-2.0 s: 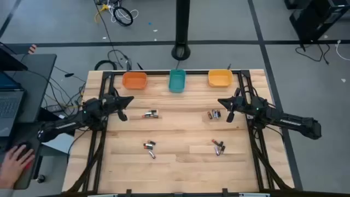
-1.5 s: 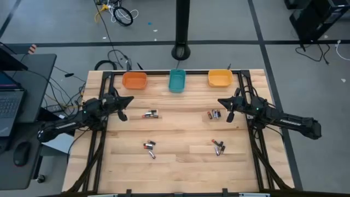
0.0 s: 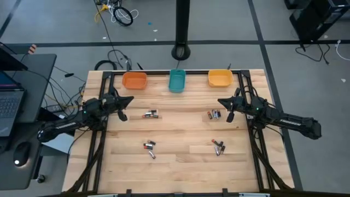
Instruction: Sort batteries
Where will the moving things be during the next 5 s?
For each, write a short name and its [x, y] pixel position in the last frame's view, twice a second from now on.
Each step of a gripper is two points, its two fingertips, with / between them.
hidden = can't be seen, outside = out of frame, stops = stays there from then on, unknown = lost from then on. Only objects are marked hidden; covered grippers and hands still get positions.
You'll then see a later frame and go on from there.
robot's right gripper: [217, 101]/[218, 100] [217, 100]/[218, 100] [219, 96]/[219, 96] [225, 89]/[225, 88] [222, 93]/[222, 93] [213, 99]/[215, 98] [209, 109]/[213, 107] [212, 114]/[217, 112] [210, 111]/[215, 109] stops

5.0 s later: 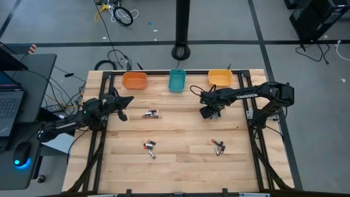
silver and blue battery: [214, 114] [213, 114] [213, 114] hidden hidden hidden hidden hidden [178, 88] stops
silver battery: [217, 115] [219, 114] [222, 113] [226, 111] [231, 108] [236, 106] [238, 105] stops
black battery: [219, 113] [221, 113] [224, 111] [229, 109] [234, 107] [239, 106] [241, 105] stops
robot's right gripper: [210, 112]/[214, 110] [211, 112]/[213, 111] [206, 110]/[207, 109] [187, 98]/[188, 97] [180, 79]/[181, 78] [178, 78]/[179, 76] [179, 81]/[179, 80] [179, 82]/[180, 80] [187, 96]/[187, 96] [197, 100]/[198, 99] [203, 100]/[203, 100]

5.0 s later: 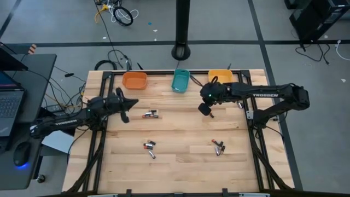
black and copper battery: [211, 114] hidden hidden hidden hidden hidden [218, 79] hidden [217, 79] stops
robot's left gripper: [139, 101]/[139, 101] [140, 103]/[140, 103] [141, 104]/[141, 105] [141, 103]/[141, 104] [140, 99]/[140, 99] [140, 94]/[140, 94] [145, 99]/[145, 99] [144, 107]/[144, 107] [150, 113]/[150, 113] [158, 117]/[158, 118] [157, 116]/[156, 120]
robot's right gripper: [203, 100]/[203, 100] [211, 116]/[213, 114] [210, 117]/[213, 114] [211, 116]/[212, 115] [216, 85]/[218, 84] [219, 80]/[221, 79] [216, 78]/[221, 77] [216, 87]/[216, 87] [202, 99]/[202, 99] stops

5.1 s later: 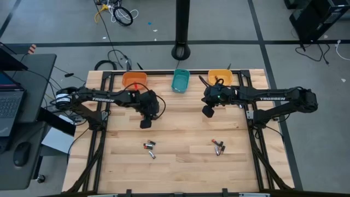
robot's left gripper: [156, 116]/[156, 120] [154, 117]/[153, 121] [156, 115]/[155, 121] [156, 115]/[155, 121] [157, 116]/[156, 122] [157, 118]/[156, 124] [157, 116]/[156, 122] [156, 117]/[155, 122] [156, 118]/[156, 121] [156, 98]/[157, 101] [154, 91]/[154, 95]

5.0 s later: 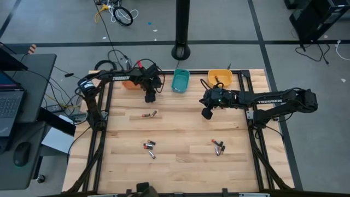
orange container: [133, 80] [125, 82] [125, 83] [124, 83] [125, 83] [129, 82] [131, 80] stops
robot's left gripper: [154, 91]/[154, 95] [154, 93]/[155, 96] [156, 91]/[156, 93] [134, 76]/[135, 77] [131, 83]/[132, 84] [140, 76]/[141, 77] [139, 77]/[140, 78] [138, 79]/[139, 80] [143, 77]/[144, 77] [143, 71]/[144, 71] [140, 73]/[141, 74]

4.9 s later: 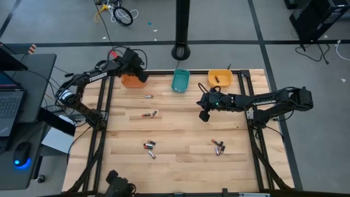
silver and blue battery: [177, 89] [177, 89] [177, 89] [177, 89] [177, 89] [177, 89] [177, 89] [177, 89] [177, 89] [176, 89] [184, 89]
robot's left gripper: [141, 71]/[142, 72] [140, 74]/[141, 75] [141, 76]/[142, 77] [139, 77]/[141, 78] [138, 78]/[141, 80] [138, 71]/[138, 71] [148, 84]/[148, 84] [154, 104]/[154, 104] [156, 108]/[156, 108] stops
robot's right gripper: [197, 104]/[197, 103] [197, 103]/[197, 103] [197, 103]/[197, 103] [197, 103]/[197, 103] [197, 103]/[197, 103] [196, 104]/[196, 103] [188, 107]/[188, 107] [189, 108]/[189, 107] [185, 95]/[186, 95] [179, 86]/[180, 86] [190, 82]/[190, 82]

